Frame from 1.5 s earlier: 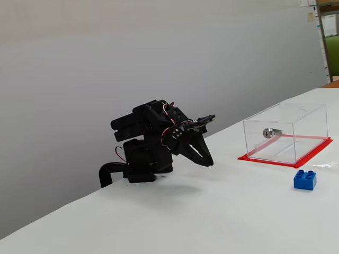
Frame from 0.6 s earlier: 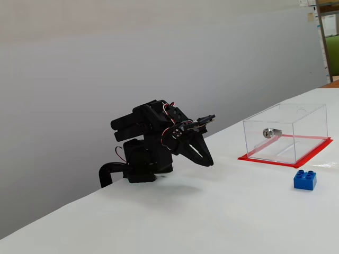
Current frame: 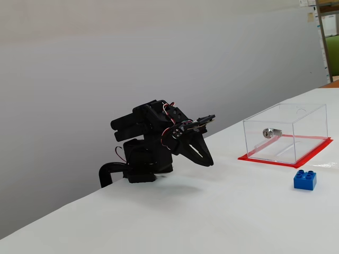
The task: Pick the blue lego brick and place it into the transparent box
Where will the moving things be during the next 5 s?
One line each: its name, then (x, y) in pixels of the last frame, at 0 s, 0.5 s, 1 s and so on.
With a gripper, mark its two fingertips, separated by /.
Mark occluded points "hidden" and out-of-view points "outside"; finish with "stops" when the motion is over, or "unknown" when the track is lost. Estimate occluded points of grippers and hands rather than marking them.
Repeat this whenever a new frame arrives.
black robot gripper: (209, 166)/(213, 164) (209, 166)/(213, 164) (209, 166)/(213, 164) (209, 166)/(213, 164) (209, 166)/(213, 164) (209, 166)/(213, 164) (209, 166)/(213, 164) (210, 161)/(214, 159) (212, 149)/(215, 147) (212, 131)/(215, 129) (210, 105)/(214, 103)

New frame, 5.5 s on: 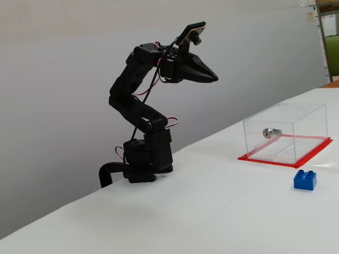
black robot gripper: (214, 80)/(218, 79) (233, 62)/(237, 61) (247, 71)/(251, 70) (238, 94)/(254, 87) (253, 113)/(269, 104) (272, 127)/(283, 118) (279, 145)/(289, 134) (280, 159)/(289, 148) (283, 169)/(292, 157) (286, 178)/(295, 166) (291, 178)/(299, 165)

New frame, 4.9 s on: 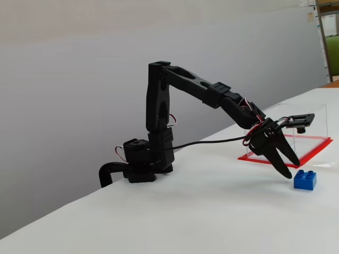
blue lego brick: (305, 180) (305, 180) (305, 180) (305, 180) (305, 180) (305, 165) (305, 151) (306, 137) (286, 106) (262, 77) (257, 66)
black robot gripper: (291, 178)/(299, 165) (292, 180)/(301, 167) (297, 186)/(307, 171) (301, 186)/(310, 171) (305, 187)/(310, 173) (305, 172)/(310, 159) (305, 157)/(309, 145) (305, 142)/(309, 131) (285, 110)/(288, 100) (261, 80)/(264, 71) (256, 68)/(258, 61)

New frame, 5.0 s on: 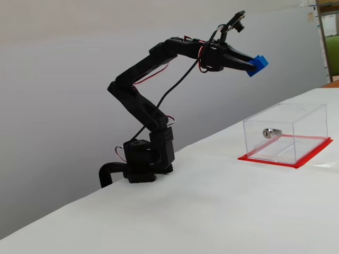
blue lego brick: (257, 66) (271, 64) (280, 67) (283, 73) (284, 74) (290, 91) (309, 140) stops
black robot gripper: (256, 68)/(258, 61) (272, 66)/(273, 62) (282, 68)/(281, 65) (286, 74)/(285, 72) (288, 76)/(287, 74) (289, 75)/(290, 74) (290, 75)/(290, 75) (288, 73)/(288, 73) (272, 65)/(274, 64) (257, 57)/(259, 56) (240, 53)/(243, 52)

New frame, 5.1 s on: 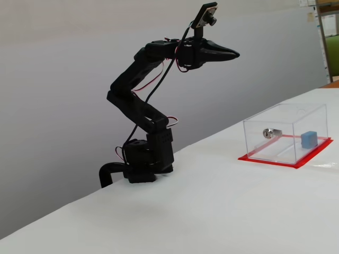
black robot gripper: (236, 56)/(239, 55) (224, 84)/(228, 83) (218, 116)/(221, 115) (218, 142)/(222, 140) (217, 148)/(221, 146) (214, 157)/(217, 155) (211, 161)/(215, 159) stops

